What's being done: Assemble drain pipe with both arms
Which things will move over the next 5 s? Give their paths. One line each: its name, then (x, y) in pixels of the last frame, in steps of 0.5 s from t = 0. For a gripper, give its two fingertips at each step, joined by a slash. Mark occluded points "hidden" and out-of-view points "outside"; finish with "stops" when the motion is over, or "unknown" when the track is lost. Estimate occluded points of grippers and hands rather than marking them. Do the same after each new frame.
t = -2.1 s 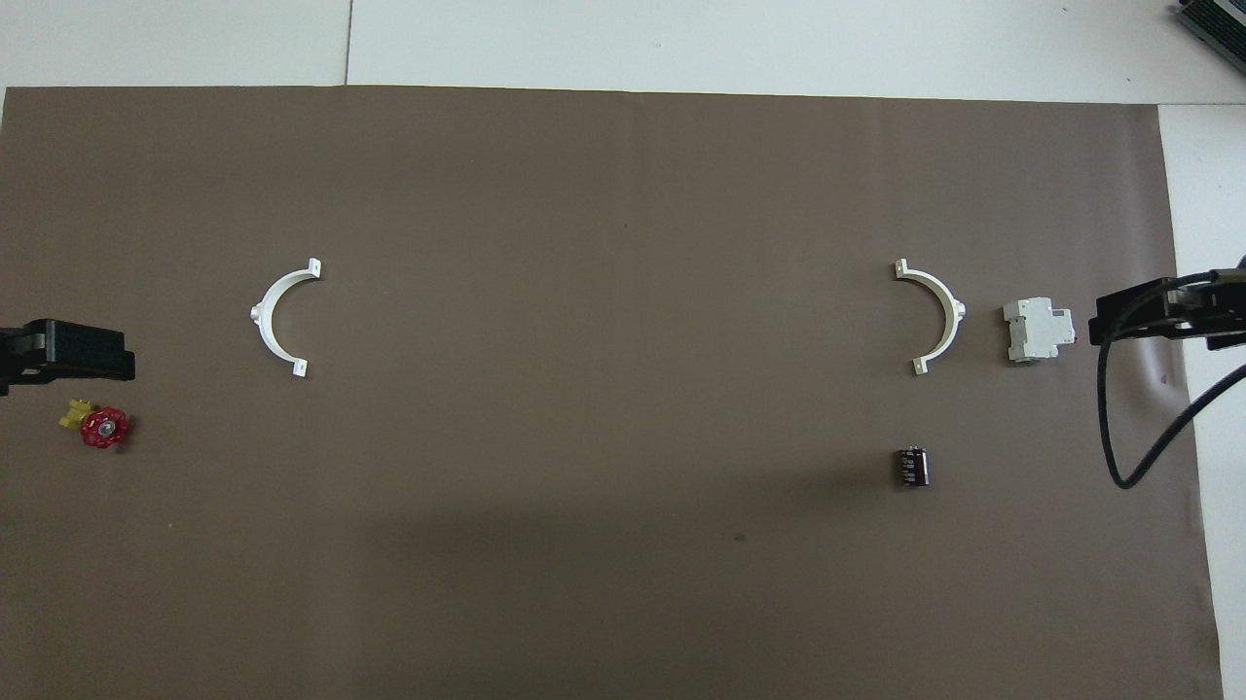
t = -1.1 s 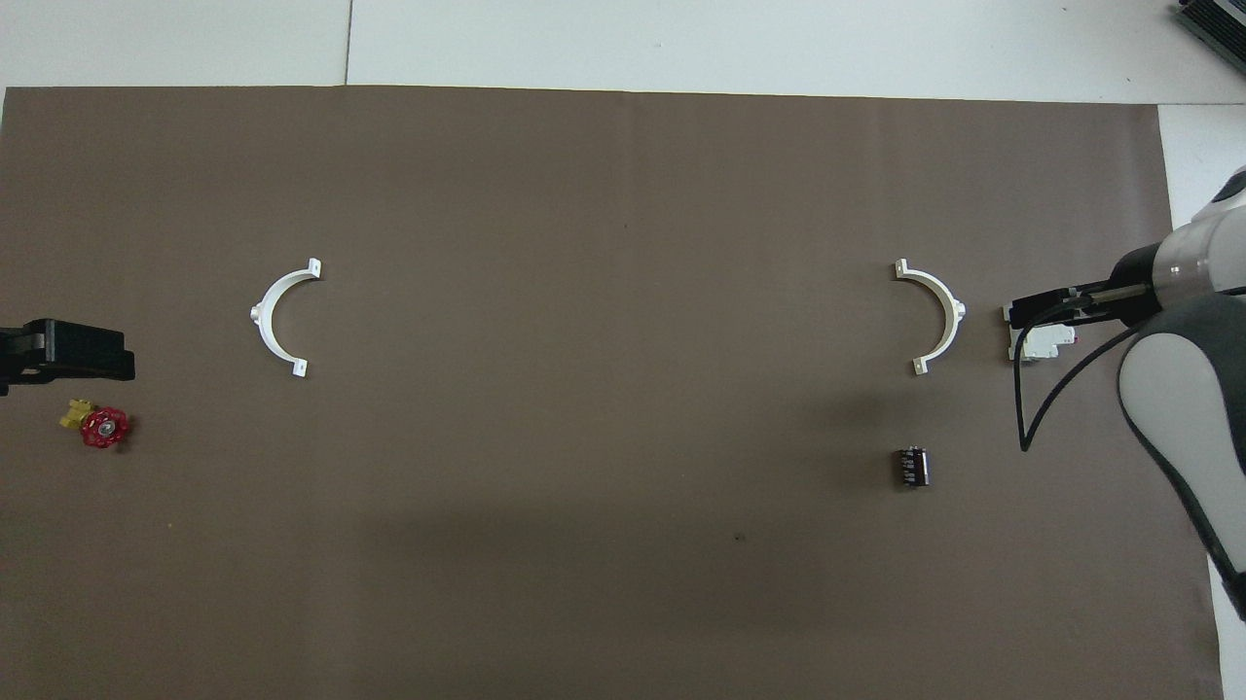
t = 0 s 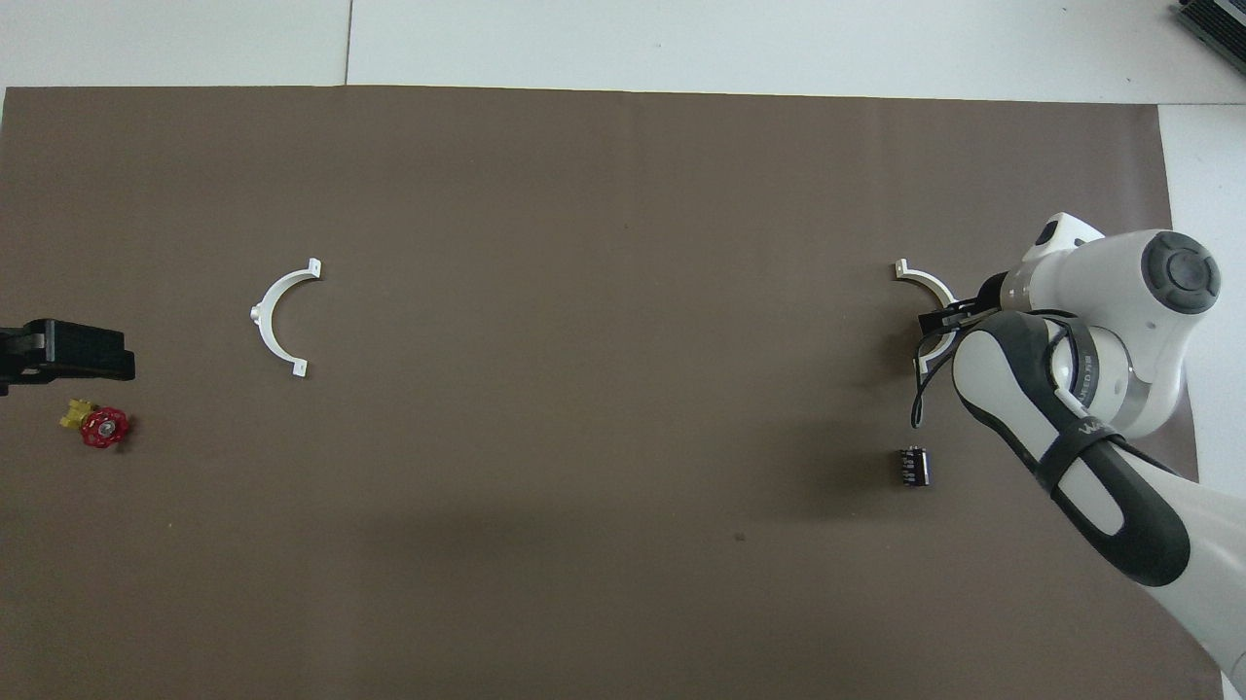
white half-ring pipe clamp: (931, 317) (927, 318) (873, 301) (757, 318) (663, 352) (634, 365) stops
robot's left gripper: (114, 362)/outside (114, 362)/outside (114, 362)/outside (114, 362)/outside (114, 362)/outside (114, 362)/outside (114, 362)/outside (116, 357)/outside (149, 326)/(43, 344) (217, 309)/(132, 327) (259, 294)/(187, 321)
robot's right gripper: (970, 306)/(923, 319) (953, 304)/(939, 308) (924, 286)/(910, 289) (772, 317)/(756, 317) (682, 357)/(667, 356) (656, 364)/(642, 363) (660, 361)/(645, 361) (674, 358)/(625, 358) (802, 303)/(725, 295) (1008, 314)/(918, 306) (1161, 355)/(1065, 350)

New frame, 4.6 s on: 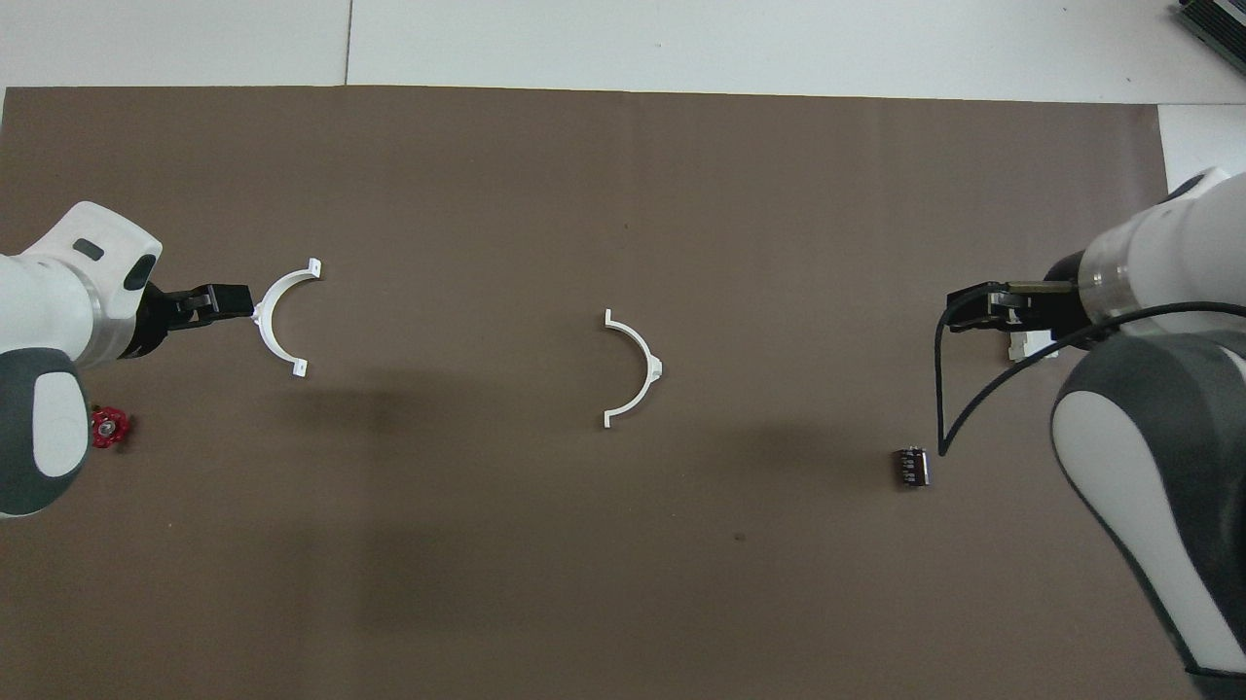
white half-ring pipe clamp: (286, 317) (286, 317) (286, 317) (286, 317) (292, 319) (300, 304) (427, 305) (501, 326) (533, 347) (553, 358) (565, 363)
robot's left gripper: (236, 301)/(155, 321) (265, 295)/(195, 322) (297, 329)/(233, 356) (297, 325)/(236, 352) (281, 333)/(261, 341) (278, 322)/(273, 325) (414, 322)/(410, 326) (493, 350)/(490, 354) (548, 379)/(545, 383) (551, 380)/(548, 383) (567, 388)/(564, 392)
robot's right gripper: (1050, 327)/(958, 320) (1182, 360)/(1086, 354) (1236, 333)/(1131, 328) (1222, 326)/(1116, 323) (1214, 323)/(1107, 321) stops

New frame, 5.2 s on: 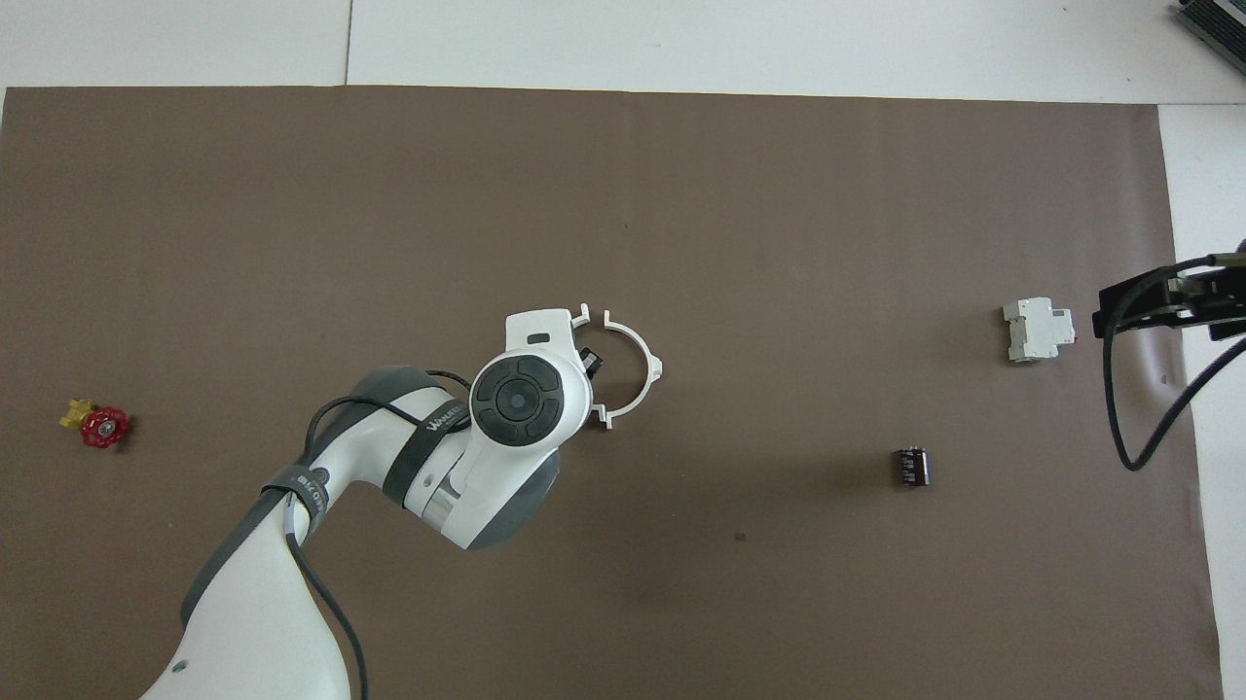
robot's left gripper: (567, 389)/(564, 393) (564, 388)/(560, 392) (563, 389)/(559, 393) (567, 389)/(563, 393) (566, 389)/(563, 393) (568, 390)/(565, 393) (569, 389)/(565, 393) (571, 387)/(563, 395) (590, 369)/(543, 414) (578, 357)/(528, 404) (430, 315)/(363, 362)

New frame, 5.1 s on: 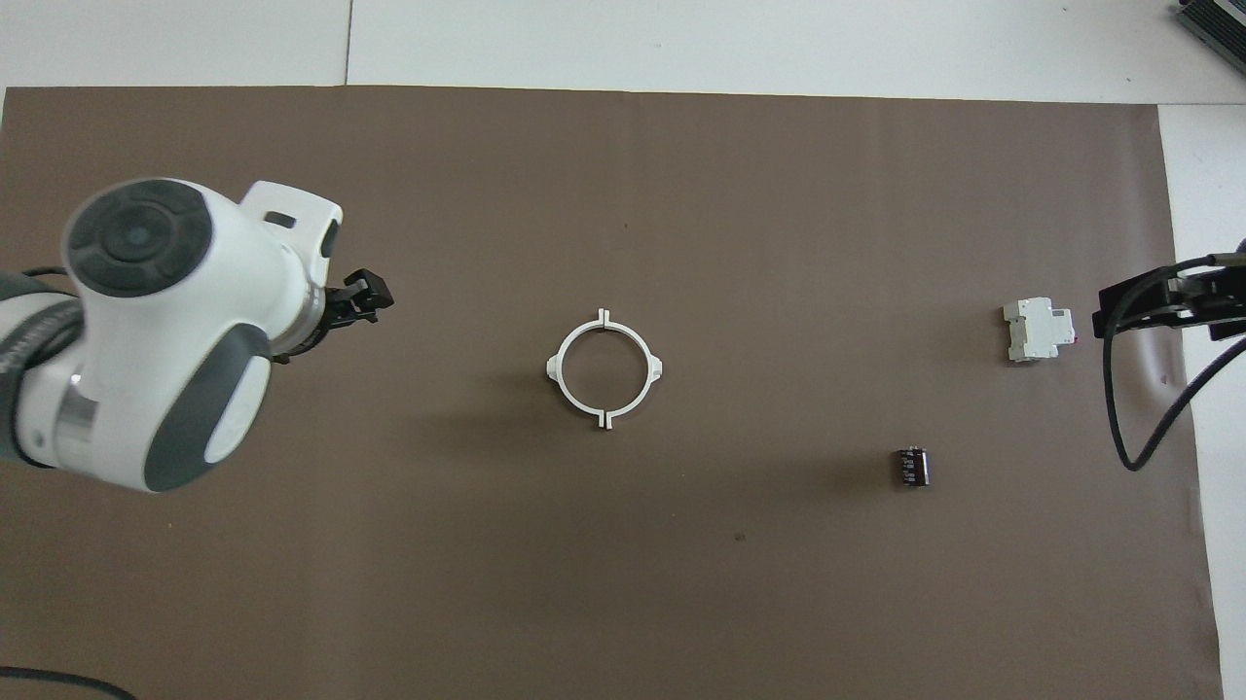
robot's left gripper: (361, 309)/(281, 348) (115, 344)/(10, 359) (104, 357)/outside (153, 370)/(45, 369) (125, 400)/(11, 400) (136, 378)/(22, 380) (135, 369)/(21, 370) (132, 367)/(17, 368) (135, 357)/(21, 358) (136, 354)/(21, 354) (149, 342)/(38, 344)

